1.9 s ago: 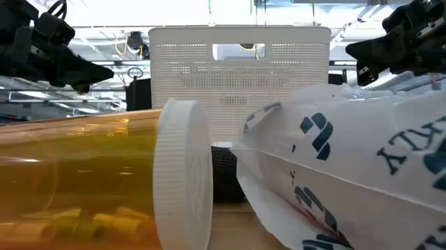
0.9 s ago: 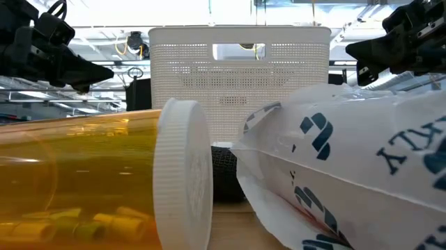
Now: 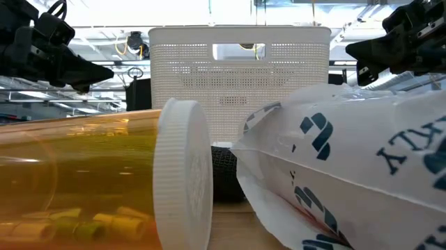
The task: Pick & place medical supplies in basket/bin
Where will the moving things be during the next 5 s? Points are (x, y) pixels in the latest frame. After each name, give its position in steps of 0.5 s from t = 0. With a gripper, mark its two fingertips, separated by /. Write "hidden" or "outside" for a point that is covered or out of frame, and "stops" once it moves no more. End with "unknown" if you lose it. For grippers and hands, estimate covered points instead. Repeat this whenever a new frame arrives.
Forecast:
white perforated basket: (239, 99) (239, 99) (239, 99) (239, 99) (239, 99) (239, 99) (251, 81) (248, 83) (245, 86) (243, 89) (241, 97)
robot's left gripper: (113, 75)/(111, 73) (113, 75)/(111, 74) (112, 74)/(109, 72) (115, 74)/(113, 72) (115, 75)/(114, 73) (118, 78)/(117, 76) (118, 78)/(117, 76) (115, 80)/(114, 77) (117, 76)/(116, 72) (124, 83)/(124, 80) (126, 93)/(127, 91)
robot's right gripper: (351, 58)/(351, 58) (351, 58)/(351, 58) (351, 58)/(351, 58) (350, 52)/(350, 52) outside (305, 47)/(296, 44) (309, 22)/(298, 21) outside outside (286, 52)/(286, 52) (237, 77)/(237, 77)

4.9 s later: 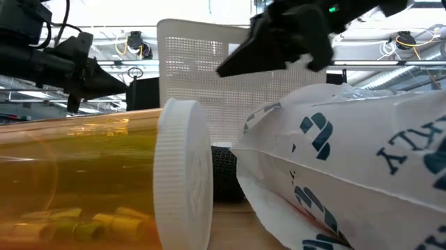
white perforated basket: (241, 97) (240, 99) (240, 99) (240, 99) (240, 99) (241, 99) (228, 99) (222, 100) (236, 102) stops
robot's left gripper: (126, 91)/(127, 88) (127, 96)/(128, 93) (128, 92)/(129, 89) (132, 80)/(133, 76) (148, 82)/(150, 79) (161, 90)/(163, 88) (161, 94)/(163, 92) (166, 110)/(168, 108) (164, 110)/(166, 108) (140, 117)/(140, 116) (136, 87)/(134, 86)
robot's right gripper: (240, 73)/(240, 73) outside (332, 4)/(332, 4) (332, 70)/(332, 70) (318, 79)/(318, 79) (325, 80)/(325, 80) (308, 93)/(308, 93) (306, 96)/(306, 96) (323, 85)/(323, 85) (342, 35)/(342, 35) (366, 41)/(359, 44)

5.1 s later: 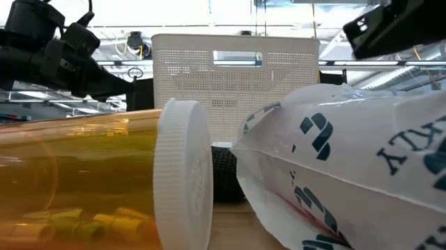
red bandage roll: hidden hidden hidden hidden hidden hidden hidden (298, 78) hidden (236, 0) hidden
robot's right gripper: (366, 53)/(353, 57) (395, 98)/(351, 100) (375, 143)/(339, 138) (371, 142)/(338, 137) (366, 137)/(335, 132) (370, 138)/(340, 134) (367, 152)/(346, 150) (348, 84)/(331, 86) outside (260, 16)/(260, 16) (245, 89)/(241, 87)

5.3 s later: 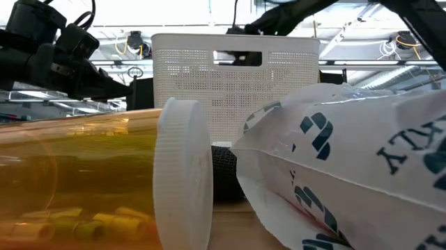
robot's left gripper: (133, 91)/(131, 90) (132, 93)/(130, 92) (132, 94)/(130, 93) (135, 95)/(133, 95) (135, 96)/(134, 96) (137, 93)/(135, 93) (147, 50)/(145, 49) (120, 4)/outside (104, 61)/(42, 8) (78, 164)/outside (88, 191)/outside
robot's right gripper: (244, 113)/(240, 110) (250, 132)/(245, 129) (254, 101)/(247, 93) outside (341, 7)/(341, 7) (337, 39)/(337, 39) (332, 57)/(332, 57) (332, 63)/(332, 63) (332, 57)/(332, 57) stops

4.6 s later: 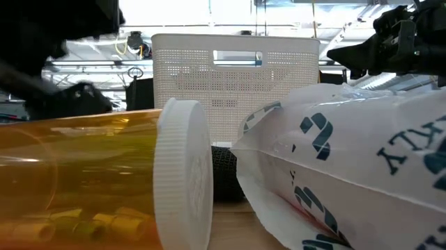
green bandage roll: hidden hidden (59, 125) hidden hidden hidden (199, 1) hidden hidden hidden hidden
robot's left gripper: (74, 187)/outside (90, 191)/outside (31, 151)/(1, 144) outside (103, 24)/(100, 20) outside (232, 45)/(232, 44) (246, 111)/(246, 110) (244, 139)/(244, 138) (239, 141)/(238, 139) (237, 143)/(235, 141)
robot's right gripper: (332, 57)/(332, 57) (332, 59)/(332, 59) (332, 60)/(332, 60) (332, 62)/(332, 62) (332, 63)/(332, 63) (332, 57)/(332, 57) (333, 45)/(333, 45) (333, 46)/(333, 46) (332, 52)/(332, 52) stops

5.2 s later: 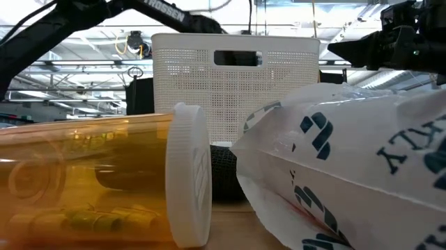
robot's left gripper: (236, 130)/(235, 130) (194, 33)/(189, 26) (152, 45)/(151, 45) (141, 75)/(141, 75) (143, 77)/(143, 76) (141, 83)/(141, 83) (141, 94)/(141, 93) stops
robot's right gripper: (332, 51)/(332, 51) (332, 50)/(332, 50) (332, 50)/(332, 50) (332, 52)/(332, 52) outside outside outside/(218, 15) (230, 93)/(227, 100) (246, 116)/(244, 124) (242, 107)/(241, 116) (240, 138)/(238, 140)

